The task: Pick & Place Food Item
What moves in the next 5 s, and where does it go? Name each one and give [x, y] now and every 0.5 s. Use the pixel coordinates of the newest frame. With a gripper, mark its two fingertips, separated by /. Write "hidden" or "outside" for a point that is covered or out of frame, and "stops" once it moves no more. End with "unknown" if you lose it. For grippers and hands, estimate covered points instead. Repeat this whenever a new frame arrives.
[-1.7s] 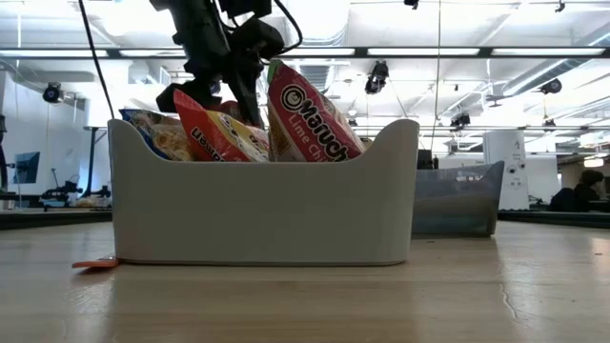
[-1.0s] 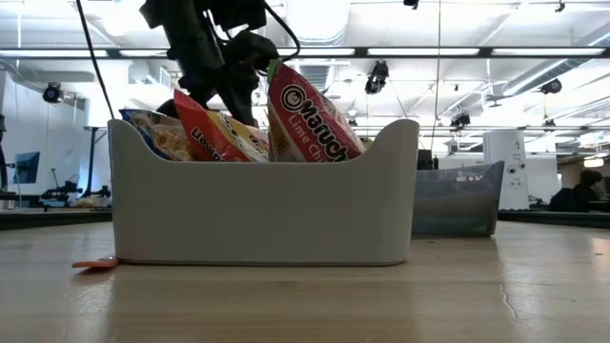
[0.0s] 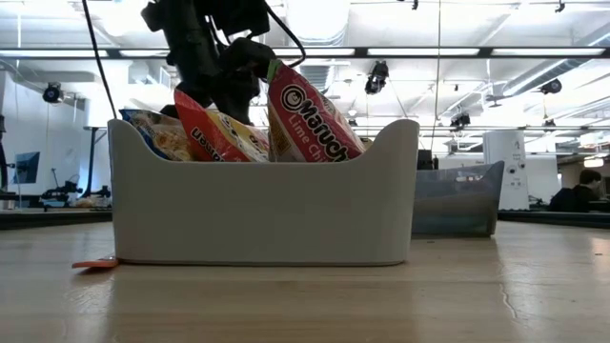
robot's left gripper: [220, 168]/[241, 157] [206, 165]/[223, 151] [213, 170]/[230, 157] [213, 176]/[230, 163] [211, 177]/[233, 159] [205, 124]/[215, 107] [176, 116]/[194, 111] [176, 160]/[179, 161] [174, 188]/[165, 190] [179, 192]/[163, 190] [195, 193]/[185, 194]
robot's right gripper: outside outside outside outside outside outside outside outside/[419, 4] outside outside outside

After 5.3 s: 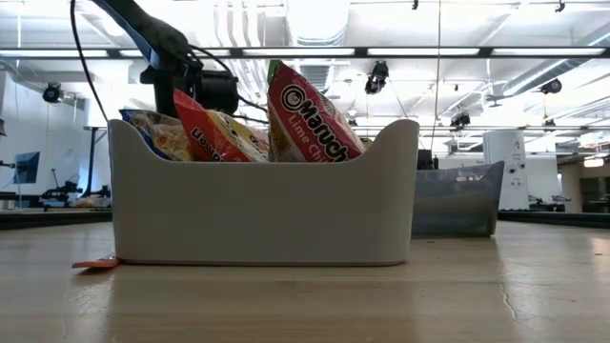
green-handled gold spoon: hidden hidden hidden hidden hidden hidden hidden hidden [197, 84] [255, 1] hidden
robot's left gripper: [190, 200]/[180, 202] [194, 215]/[178, 220] [196, 215]/[183, 219] [190, 206]/[180, 209] [188, 219]/[176, 222] [183, 225]/[180, 226] [179, 216]/[179, 216] [164, 175]/[164, 175] [200, 88]/[200, 88] outside outside
robot's right gripper: outside outside outside outside outside outside outside outside/[379, 10] outside outside outside

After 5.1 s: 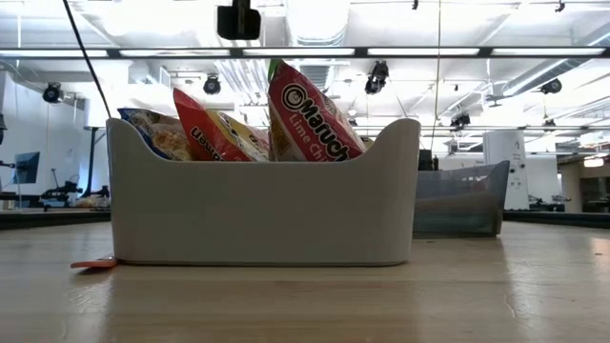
green-handled gold spoon: hidden hidden [343, 1] [363, 51] [400, 117] hidden hidden hidden hidden hidden hidden
robot's left gripper: outside outside outside outside outside outside outside outside outside [199, 26]/outside [135, 133]/[133, 112]
robot's right gripper: outside outside outside [367, 50]/[367, 50] [409, 123]/[409, 123] [426, 179]/[426, 179] [423, 204]/[422, 204] [423, 203]/[423, 203] [404, 181]/[405, 187] [392, 136]/[392, 146] [376, 99]/[376, 110]

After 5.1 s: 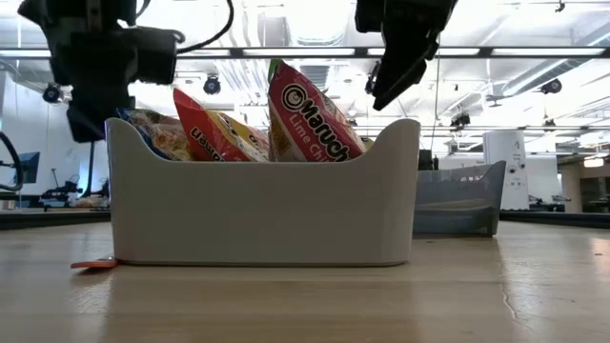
white plastic bin: [264, 202] [264, 202] [312, 202] [322, 202] stops
pink Lime Chili ramen packet: [319, 143] [319, 143] [368, 140] [377, 139] stops
red and yellow ramen packet: [229, 154] [229, 154] [269, 152] [277, 152] stops
blue ramen packet: [172, 152] [172, 152] [210, 150] [217, 150] stops
orange-handled silver spoon: [124, 246] [124, 246] [124, 246] [124, 246] [124, 246] [124, 246] [124, 246] [124, 246] [124, 246] [102, 247] [76, 248]
robot's left gripper: [128, 145]/[128, 129] [145, 167]/[145, 167] [186, 152]/[186, 152] [166, 162]/[157, 156] [160, 178]/[102, 180] [141, 210]/[95, 216] [175, 199]/[145, 207] [179, 186]/[120, 209] [157, 228]/[98, 250] [105, 252]/[88, 256] [57, 259]/[57, 259]
robot's right gripper: [375, 97]/[376, 109] [383, 100]/[382, 111] [392, 103]/[390, 113] [399, 102]/[395, 113] [408, 103]/[404, 113] [408, 103]/[404, 113] [408, 102]/[404, 113] [409, 102]/[405, 113] [410, 100]/[407, 112] stops

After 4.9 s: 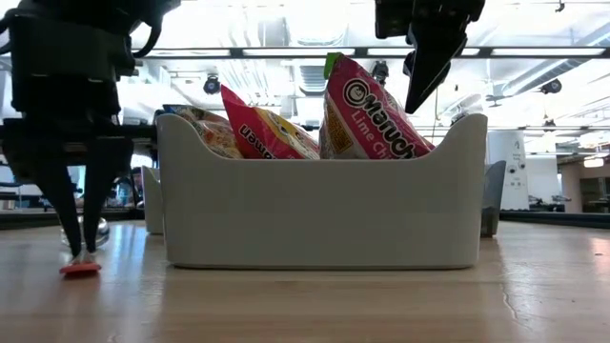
orange-handled silver spoon: [83, 248] [46, 248] [30, 248] [30, 248] [23, 247] [36, 186] [95, 39] [162, 18] [214, 1] hidden hidden
robot's left gripper: [68, 259]/[68, 259] [18, 221]/[18, 221] [44, 218]/[44, 218] [54, 221]/outside [30, 237]/[14, 238] outside [64, 47]/[64, 46] [176, 5]/[176, 5] outside outside outside
robot's right gripper: [413, 99]/[409, 112] [410, 96]/[406, 110] [406, 91]/[403, 106] [407, 90]/[403, 105] [406, 90]/[403, 105] [407, 88]/[403, 105] [400, 39]/[386, 73] outside outside/[306, 5] outside [324, 1]/[324, 2]

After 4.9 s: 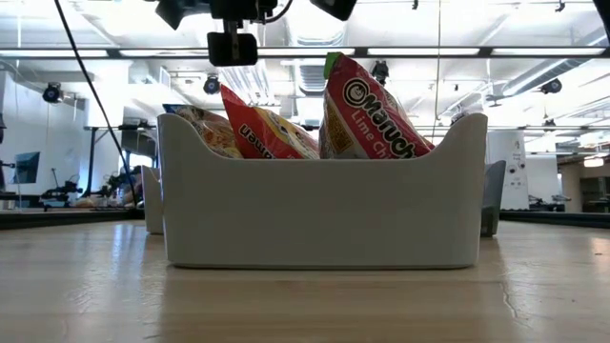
robot's left gripper: outside outside outside [258, 0]/outside [251, 10]/outside [251, 10]/outside [244, 9]/outside [240, 9]/outside [238, 19]/outside [233, 29]/[233, 5] [233, 29]/[233, 5]
robot's right gripper: outside [353, 4]/[353, 5] [384, 73]/[384, 73] [470, 87]/[470, 88] [537, 121]/[531, 131] [557, 120]/[473, 123] [552, 147]/[455, 134] [531, 166]/[454, 145] [526, 164]/[450, 142] [535, 158]/[451, 134] [608, 179]/[523, 170]

